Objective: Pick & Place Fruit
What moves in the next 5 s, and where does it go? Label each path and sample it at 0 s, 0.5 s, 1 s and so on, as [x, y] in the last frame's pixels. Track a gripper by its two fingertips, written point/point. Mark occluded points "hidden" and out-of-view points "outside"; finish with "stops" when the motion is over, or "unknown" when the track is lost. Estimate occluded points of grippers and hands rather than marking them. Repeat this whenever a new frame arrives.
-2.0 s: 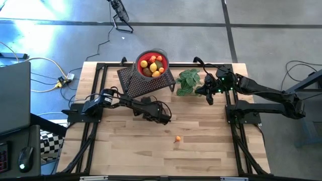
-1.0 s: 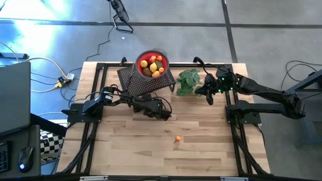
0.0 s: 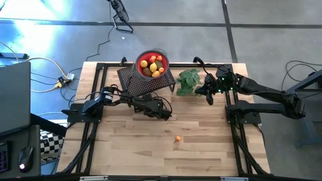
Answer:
dark red plum: hidden hidden hidden hidden hidden hidden hidden [180, 107] hidden hidden [166, 63]
robot's left gripper: [143, 102]/[150, 101] [145, 102]/[150, 101] [147, 102]/[150, 102] [148, 102]/[150, 102] [153, 105]/[154, 104] [160, 110]/[161, 110] [170, 116]/[172, 117] [180, 107]/[182, 108] [178, 86]/[180, 86] [160, 69]/[162, 69] [154, 61]/[156, 61]

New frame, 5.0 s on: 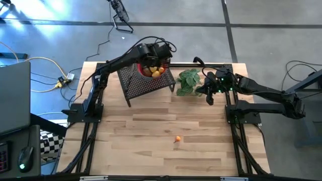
robot's left gripper: [154, 61]/[156, 61] [156, 68]/[158, 68] [157, 69]/[159, 69] [156, 68]/[161, 69] [158, 65]/[164, 67] [165, 75]/[171, 79] [176, 96]/[181, 101] [185, 105]/[190, 111] [188, 111]/[193, 117] [188, 119]/[192, 124] [187, 121]/[192, 125]
robot's right gripper: [196, 91]/[196, 91] [196, 91]/[196, 91] [196, 91]/[196, 91] [196, 91]/[196, 91] [196, 91]/[196, 91] [196, 95]/[196, 95] [196, 93]/[196, 93] [196, 91]/[196, 91] [200, 98]/[200, 98] [203, 93]/[203, 93] [203, 92]/[203, 92]

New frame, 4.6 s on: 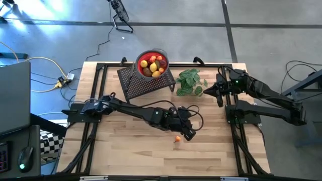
robot's left gripper: [188, 119]/[192, 124] [187, 123]/[192, 127] [182, 130]/[187, 135] [179, 136]/[184, 140] [176, 136]/[181, 140] [174, 132]/[182, 139] [174, 135]/[182, 142] [176, 137]/[184, 144] stops

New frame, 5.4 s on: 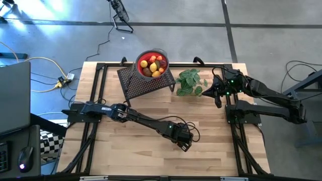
robot's left gripper: [178, 139]/[182, 142] [178, 139]/[182, 142] [178, 139]/[182, 142] [179, 139]/[182, 142] [183, 136]/[186, 139] [181, 127]/[184, 130] [178, 100]/[182, 103] [162, 78]/[167, 80] [151, 67]/[155, 69] [147, 63]/[152, 65] [148, 65]/[153, 67]

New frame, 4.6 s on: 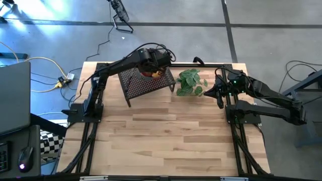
robot's left gripper: [148, 63]/[152, 65] [148, 66]/[154, 68] [150, 65]/[157, 68] [162, 73]/[162, 73] [177, 90]/[177, 90] [183, 95]/[183, 95] [184, 94]/[184, 94] [192, 98]/[192, 98] [192, 102]/[192, 102] [185, 101]/[186, 101] [189, 102]/[189, 103]

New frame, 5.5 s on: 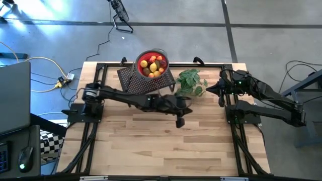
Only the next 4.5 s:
robot's left gripper: [193, 112]/[193, 113] [175, 105]/[175, 105] [154, 102]/[154, 102] [138, 100]/[138, 100] [126, 99]/[126, 99] [122, 99]/[122, 99] stops
robot's right gripper: [206, 90]/[206, 90] [205, 89]/[205, 89] [207, 84]/[207, 84] [208, 81]/[208, 81] [208, 82]/[208, 82] [208, 94]/[208, 94] [223, 91]/[223, 91] [227, 85]/[227, 85] [216, 88]/[216, 88] [206, 89]/[206, 89]

